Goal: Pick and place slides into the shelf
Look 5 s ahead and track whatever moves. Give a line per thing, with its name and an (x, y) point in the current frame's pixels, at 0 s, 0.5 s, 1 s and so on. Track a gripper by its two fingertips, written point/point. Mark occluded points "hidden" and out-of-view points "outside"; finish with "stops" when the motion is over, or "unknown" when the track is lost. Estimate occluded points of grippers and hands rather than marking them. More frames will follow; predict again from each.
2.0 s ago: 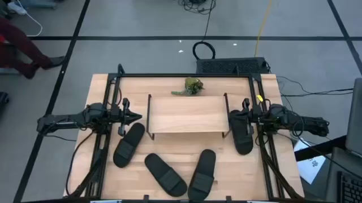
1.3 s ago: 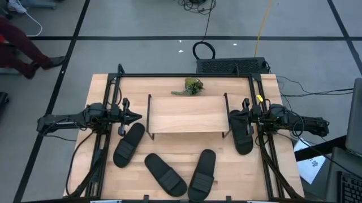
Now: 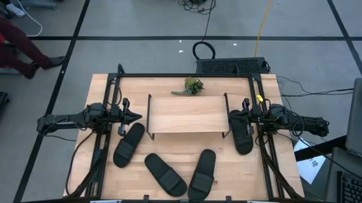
robot's right gripper: (230, 116)/(230, 116) (230, 116)/(230, 116) (230, 116)/(230, 116) (230, 116)/(230, 116) (241, 96)/(242, 94) (244, 98)/(246, 94) (244, 111)/(246, 106) (241, 120)/(242, 115) (239, 127)/(239, 121) stops

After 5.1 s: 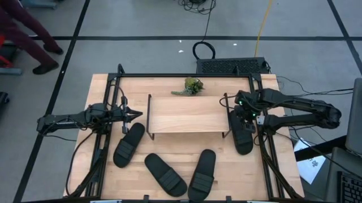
black slide sandal: (241, 133) (241, 133) (241, 133) (241, 133) (241, 133) (241, 133) (241, 133) (242, 134) (244, 135) (247, 133) (249, 127)
robot's right gripper: (241, 130)/(241, 122) (243, 130)/(242, 122) (242, 127)/(241, 120) (246, 127)/(246, 120) (247, 137)/(247, 132) (244, 134)/(245, 128) (241, 133)/(242, 128) (244, 138)/(245, 132) (245, 137)/(246, 137) (249, 135)/(249, 135) (253, 131)/(253, 131)

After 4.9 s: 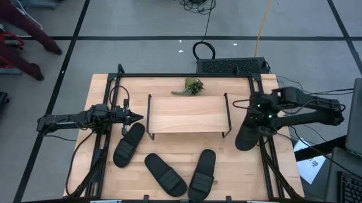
black slide sandal: (251, 127) (241, 123) (227, 120) (218, 101) (210, 105) (213, 112) stops
robot's right gripper: (253, 132)/(253, 132) (247, 128)/(247, 128) (230, 125)/(230, 124) (221, 106)/(221, 106) (213, 110)/(213, 109) (216, 115)/(216, 114) (217, 112)/(217, 111) (218, 114)/(217, 108) (225, 113)/(224, 109) (225, 145)/(225, 145) (224, 153)/(224, 153)

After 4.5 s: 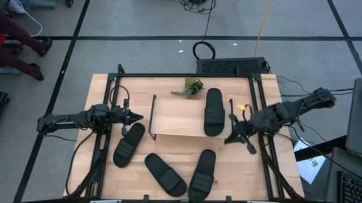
robot's right gripper: (225, 145)/(225, 145) (224, 153)/(224, 153) (222, 150)/(222, 150) (224, 144)/(224, 144) (223, 142)/(223, 142) (222, 146)/(222, 146) (223, 150)/(223, 150) (224, 136)/(224, 136) (225, 130)/(225, 130) (239, 124)/(239, 124) (242, 108)/(242, 108)

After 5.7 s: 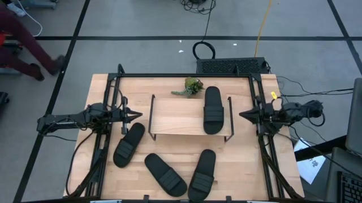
robot's left gripper: (143, 114)/(143, 115) (139, 111)/(139, 112) (132, 103)/(132, 104) (131, 114)/(131, 115) (127, 127)/(127, 128) (127, 135)/(127, 140) (130, 139)/(129, 150) (131, 141)/(130, 152) (128, 146)/(127, 157) (127, 154)/(127, 155) (126, 160)/(126, 160)
robot's right gripper: (239, 115)/(239, 115) (235, 123)/(235, 123) stops

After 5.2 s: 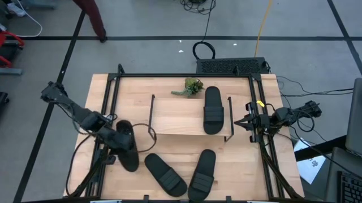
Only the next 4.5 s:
black slide sandal: (127, 146) (143, 131) (160, 115) (174, 104) (179, 109) (181, 111) stops
robot's left gripper: (128, 156)/(128, 156) (141, 128)/(141, 128) (162, 112)/(162, 112) (173, 111)/(173, 111) (180, 118)/(180, 118) (183, 116)/(183, 116) (185, 114)/(185, 115) (186, 107)/(183, 114) (185, 97)/(181, 109) (168, 108)/(167, 110)

